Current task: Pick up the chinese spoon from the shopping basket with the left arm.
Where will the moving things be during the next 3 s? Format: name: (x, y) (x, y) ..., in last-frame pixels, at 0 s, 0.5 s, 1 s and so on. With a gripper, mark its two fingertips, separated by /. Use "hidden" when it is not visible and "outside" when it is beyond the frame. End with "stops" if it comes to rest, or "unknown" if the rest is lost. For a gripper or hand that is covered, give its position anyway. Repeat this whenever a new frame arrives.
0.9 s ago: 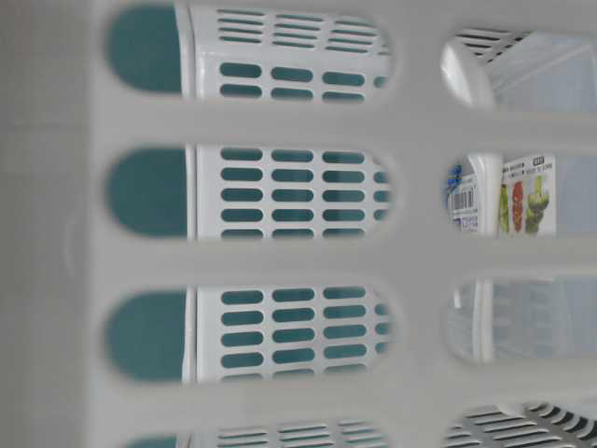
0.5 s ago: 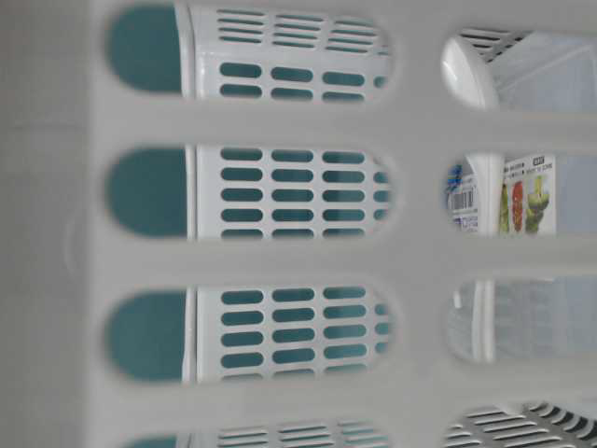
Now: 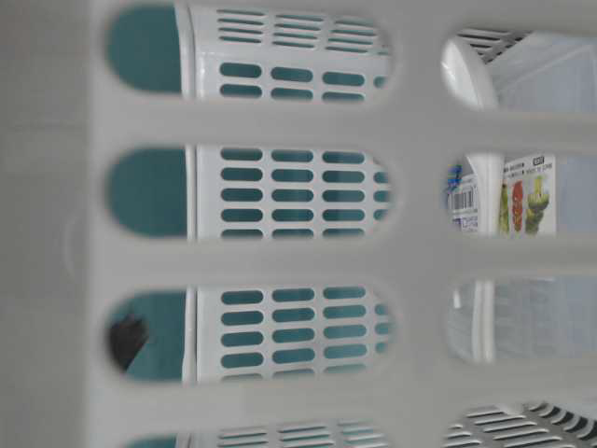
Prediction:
white chinese spoon: (481, 211) (481, 211) (481, 211) (481, 211) (337, 200) (166, 198) (137, 198)
black robot gripper: (147, 334)/(140, 321) (311, 267)/(286, 263) (444, 224)/(407, 227) (533, 217)/(494, 220) (364, 197)/(353, 204) (185, 196)/(188, 204) (155, 193)/(160, 201)

